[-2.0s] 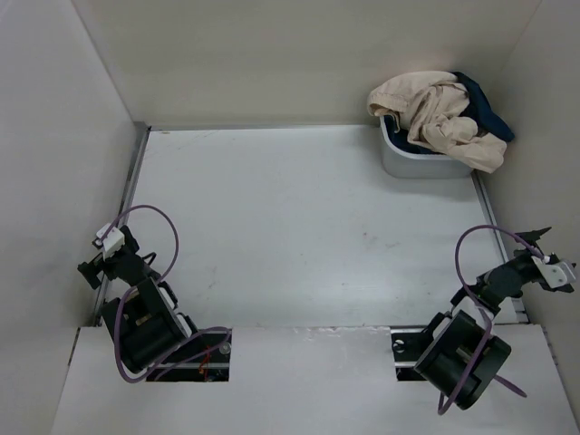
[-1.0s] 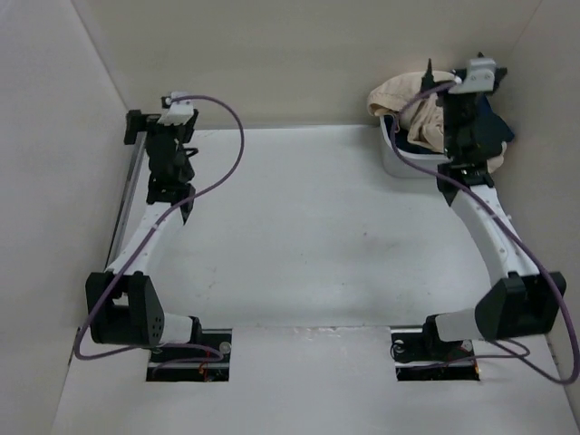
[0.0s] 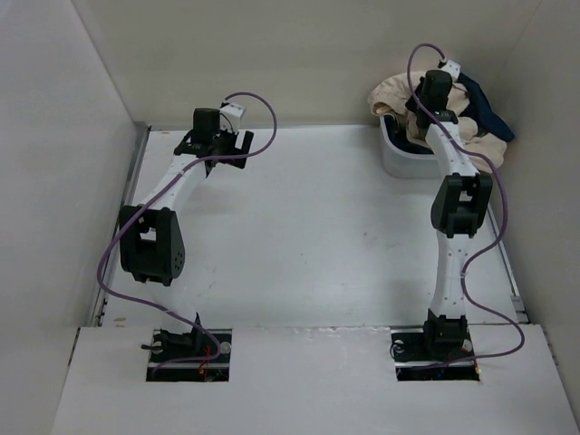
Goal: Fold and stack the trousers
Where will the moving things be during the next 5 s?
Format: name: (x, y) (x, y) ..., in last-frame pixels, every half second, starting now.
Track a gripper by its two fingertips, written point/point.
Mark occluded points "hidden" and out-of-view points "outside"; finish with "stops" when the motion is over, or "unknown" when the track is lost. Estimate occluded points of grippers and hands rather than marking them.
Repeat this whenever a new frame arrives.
beige trousers: (435, 118) (439, 77) (428, 77) (260, 203) (259, 247) (262, 256) (271, 233) (283, 203) (278, 185) (272, 190) (291, 193)
robot's left gripper: (216, 146)/(246, 158) (203, 137)/(236, 149) (148, 145)/(190, 151) (101, 146)/(147, 144) (158, 162)/(196, 179) (209, 250)/(228, 279) (217, 257)/(230, 274) (162, 209)/(164, 211) (64, 119)/(68, 120) (99, 79)/(103, 81) (190, 107)/(209, 127)
robot's right gripper: (413, 98)/(414, 99) (450, 34)/(450, 34) outside (242, 68)/(245, 68) (351, 151)/(375, 160) (290, 211)/(312, 213) (283, 220)/(286, 220) (380, 132)/(380, 132) (433, 148)/(433, 148) (405, 124)/(405, 124) (398, 140)/(419, 152)

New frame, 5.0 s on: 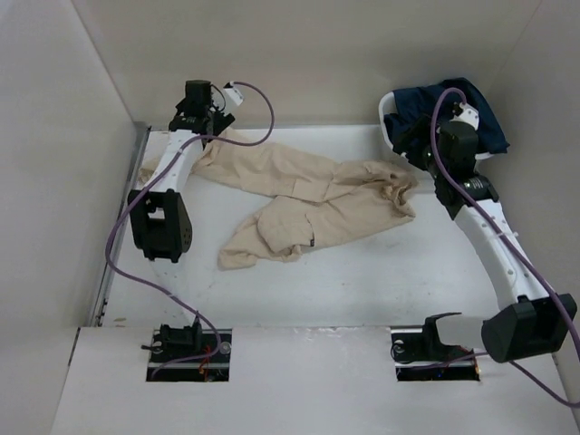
beige trousers: (291, 193) (291, 193) (291, 193) (291, 192) (290, 190) (289, 199) (290, 216) stops
robot's left gripper: (189, 107)/(207, 126) (209, 209)/(219, 234) (219, 232)/(231, 252) (219, 248)/(221, 250) (120, 173)/(122, 175) (131, 241)/(138, 256) (136, 219)/(146, 236) (133, 236)/(142, 250) (150, 235)/(157, 246) (146, 217)/(154, 229) (157, 246)/(159, 247)
robot's right gripper: (396, 136)/(417, 149) (403, 211)/(425, 226) (400, 210)/(424, 224) (409, 207)/(409, 207) (440, 198)/(440, 198) (432, 240)/(432, 240) (446, 232)/(446, 232) (451, 225)/(451, 225) (454, 227)/(454, 227) stops

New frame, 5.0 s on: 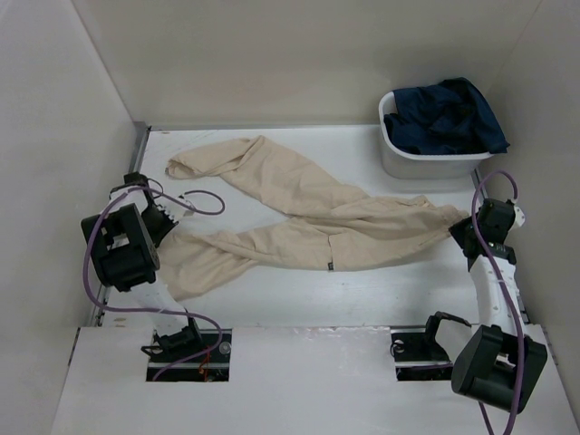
beige trousers: (293, 218) (293, 184) (307, 215) (311, 231) (305, 235) (303, 237) (303, 237) (304, 234) (307, 222) (307, 227) (298, 230)
robot's left gripper: (157, 244)/(158, 246) (104, 159)/(107, 161) (123, 238)/(125, 241) (125, 263)/(127, 266) (116, 241)/(122, 253) (137, 251)/(150, 264) (147, 227)/(158, 235) (151, 247)/(153, 249) (135, 137)/(137, 139) (131, 241)/(133, 243) (102, 241)/(104, 243)
robot's right gripper: (455, 228)/(455, 228) (462, 223)/(462, 223) (456, 257)/(456, 257) (466, 267)/(468, 290) (449, 214)/(462, 232) (386, 205)/(408, 215) (390, 218)/(412, 229) (388, 223)/(409, 235) (384, 232)/(402, 244) (394, 240)/(413, 253) (385, 275)/(404, 291)

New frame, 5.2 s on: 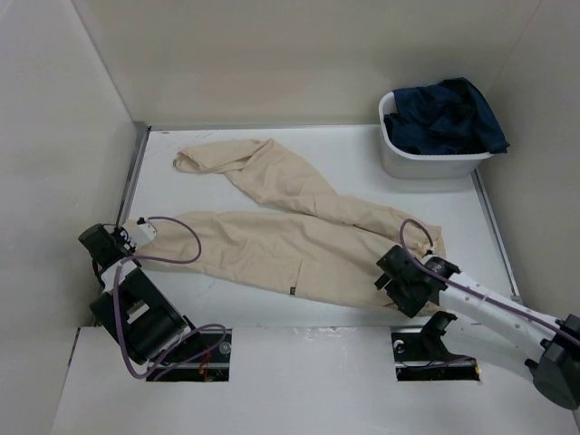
beige trousers: (295, 231) (295, 231) (295, 231) (295, 231) (295, 232) (295, 232) (294, 234) (292, 241) stops
robot's left gripper: (98, 247)/(100, 249) (101, 250)/(103, 252) (97, 248)/(109, 265) (134, 204)/(150, 225) (122, 192)/(143, 202) (121, 217)/(141, 227) (127, 223)/(129, 224) (121, 220)/(138, 227) (161, 137)/(180, 154) (212, 161)/(218, 174) (210, 171)/(215, 182)
robot's right gripper: (380, 288)/(399, 307) (397, 299)/(397, 299) (405, 268)/(420, 284) (420, 243)/(446, 258) (400, 242)/(426, 253) (420, 250)/(450, 265) (430, 271)/(431, 271) (438, 254)/(453, 255) (434, 236)/(465, 242) (426, 245)/(457, 252) (425, 245)/(455, 252)

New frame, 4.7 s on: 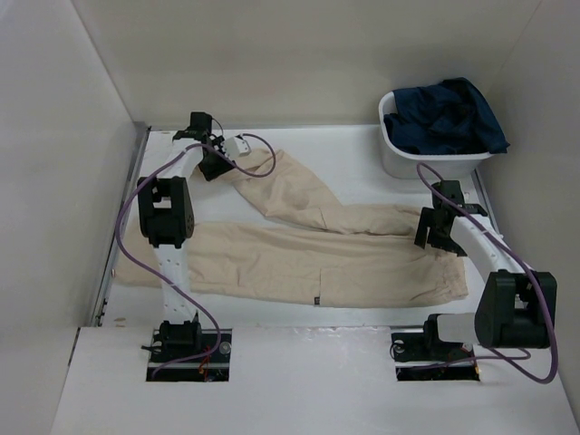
beige trousers: (291, 243) (291, 243) (290, 243) (287, 241) (288, 234) (289, 231) stops
robot's left gripper: (211, 164)/(217, 178) (210, 171)/(212, 176) (199, 159)/(200, 161) (172, 136)/(174, 138) (147, 131)/(149, 133) (155, 134)/(158, 137) (170, 142)/(182, 159) (156, 171)/(162, 190) (168, 185)/(170, 190) (146, 145)/(147, 147) (130, 144)/(131, 148)
robot's right gripper: (426, 247)/(456, 254) (425, 243)/(455, 250) (432, 219)/(461, 228) (428, 218)/(445, 225) (446, 214)/(446, 214) (456, 207)/(456, 207) (444, 204)/(444, 204) (441, 207)/(441, 207) (442, 211)/(442, 211) (460, 194)/(460, 194) (462, 195)/(462, 195)

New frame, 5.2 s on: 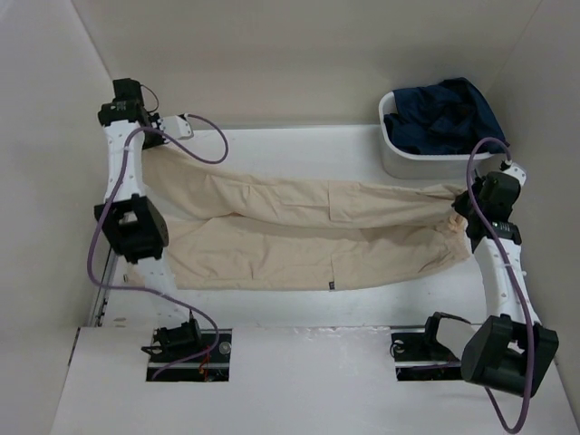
beige trousers: (286, 228) (287, 229) (287, 229) (287, 229) (287, 228) (288, 221) (300, 224) (309, 245) (310, 251) stops
robot's left gripper: (144, 144)/(145, 148) (173, 144)/(180, 160) (165, 126)/(174, 146) (179, 139)/(187, 159) (180, 155)/(181, 159) (170, 137)/(171, 139) (125, 140)/(127, 143) (133, 245)/(134, 247) (137, 265)/(139, 268) (141, 275)/(142, 278) (141, 274)/(142, 277)
robot's right gripper: (460, 197)/(460, 197) (445, 202)/(450, 205) (442, 188)/(461, 202) (437, 184)/(457, 200) (434, 185)/(450, 198) (444, 184)/(444, 184) (458, 193)/(458, 193) (463, 215)/(464, 216) (474, 217)/(484, 240) (440, 199)/(464, 220) (450, 226)/(450, 226)

